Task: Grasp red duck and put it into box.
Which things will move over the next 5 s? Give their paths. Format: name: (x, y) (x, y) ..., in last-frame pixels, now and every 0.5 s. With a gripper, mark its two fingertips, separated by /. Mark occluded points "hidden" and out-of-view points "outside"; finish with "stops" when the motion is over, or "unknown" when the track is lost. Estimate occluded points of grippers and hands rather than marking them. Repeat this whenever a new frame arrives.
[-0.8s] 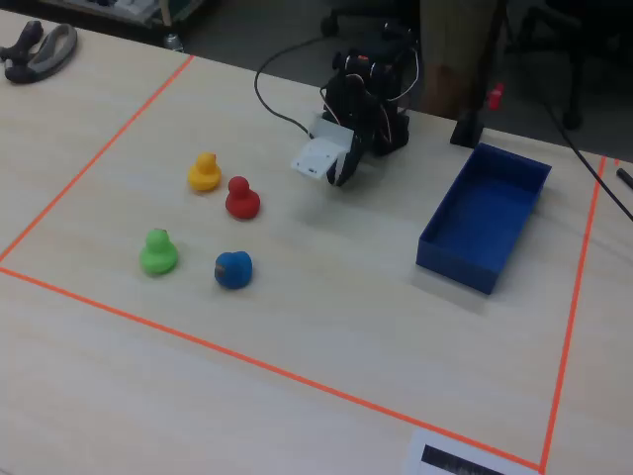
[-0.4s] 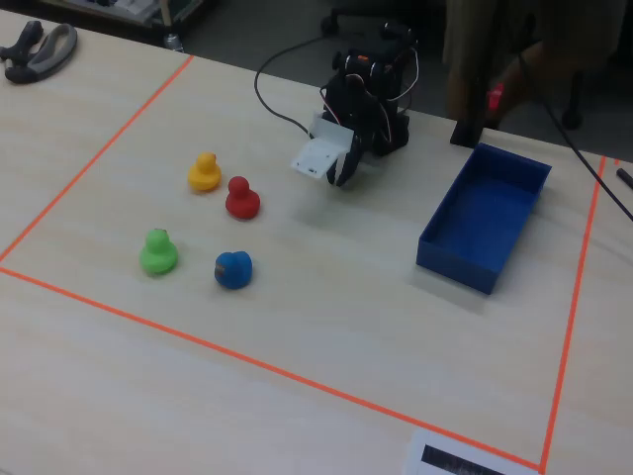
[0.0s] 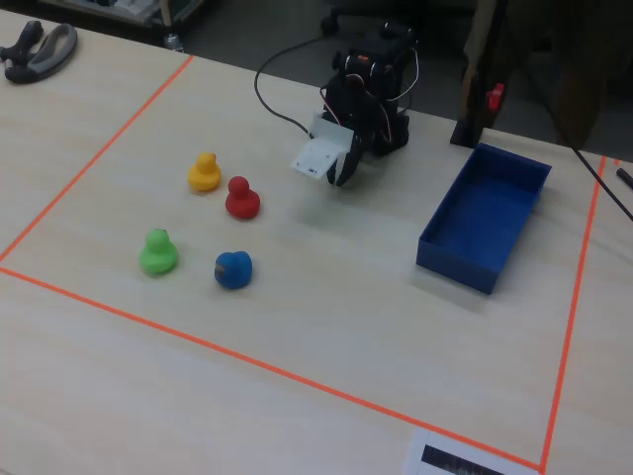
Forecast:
gripper: (335, 185)/(335, 185) (335, 185)/(335, 185) (335, 185)/(335, 185) (328, 185)/(333, 187) (307, 167)/(319, 174) (255, 129)/(273, 146) (222, 127)/(239, 147) (209, 151)/(225, 172) (217, 169)/(232, 190) (225, 182)/(240, 203) (222, 191)/(237, 212)

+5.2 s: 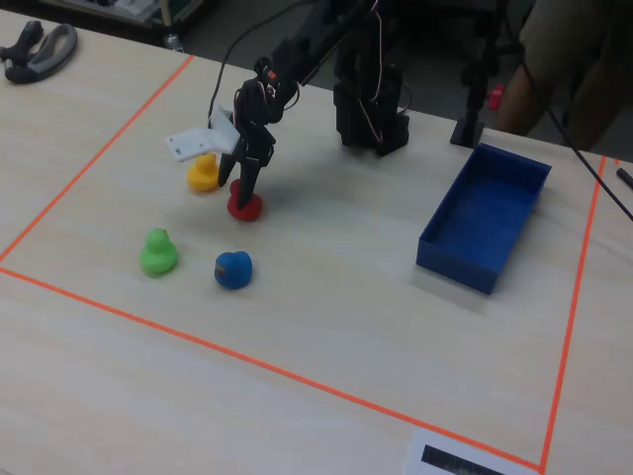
red duck: (244, 202) (244, 202) (244, 200) (254, 183) (325, 144) (418, 145) (457, 166) (487, 185) (482, 196) (477, 207) (474, 216)
gripper: (220, 190)/(233, 211) (221, 192)/(233, 209) (226, 197)/(233, 206) (234, 186)/(236, 189) (328, 125)/(331, 126) (423, 160)/(428, 160) (456, 180)/(462, 180) (474, 194)/(480, 194) (448, 186)/(487, 188) (322, 146)/(322, 146) (327, 187)/(327, 187)

